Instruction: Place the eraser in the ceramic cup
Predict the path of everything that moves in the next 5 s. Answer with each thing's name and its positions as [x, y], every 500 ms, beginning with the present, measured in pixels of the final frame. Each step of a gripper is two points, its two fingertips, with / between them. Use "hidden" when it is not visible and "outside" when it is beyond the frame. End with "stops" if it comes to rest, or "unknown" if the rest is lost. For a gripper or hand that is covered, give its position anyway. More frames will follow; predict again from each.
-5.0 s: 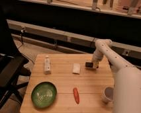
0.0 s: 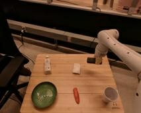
black eraser: [94, 61] [95, 62] [97, 63] [98, 65] [99, 66] [100, 67] [101, 68] [102, 69] [104, 71] [105, 72] [106, 73]
robot's right gripper: [96, 62]/[95, 62] [96, 63]/[96, 62] [97, 64]/[96, 63] [97, 65]/[97, 64] [98, 66]/[98, 65] [100, 67]/[100, 67] [101, 69]/[101, 68] [103, 70]/[103, 69] [105, 71]/[105, 71] [106, 73]/[106, 72] [108, 75]/[107, 74]

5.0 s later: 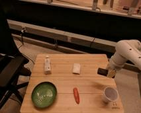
black eraser: [106, 73] [106, 74] [107, 75] [107, 76] [108, 77] [108, 78] [109, 79] [109, 80] [110, 81] [110, 82] [111, 83]
robot's right gripper: [108, 75]/[107, 74] [108, 76]/[108, 75] [109, 78]/[109, 77] [110, 79]/[110, 78] [111, 80]/[111, 79] [111, 81]/[111, 80] [112, 82]/[112, 81] [112, 83]/[112, 82] [112, 84]/[112, 83] stops

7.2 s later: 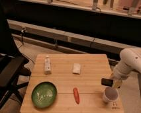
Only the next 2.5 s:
black eraser: [110, 83] [111, 85] [112, 88] [114, 91] [115, 93] [108, 94]
robot's right gripper: [112, 85]/[112, 84] [113, 86]/[112, 85] [113, 90]/[112, 88] [118, 98]/[115, 86] [120, 101]/[116, 86] [121, 102]/[117, 87]

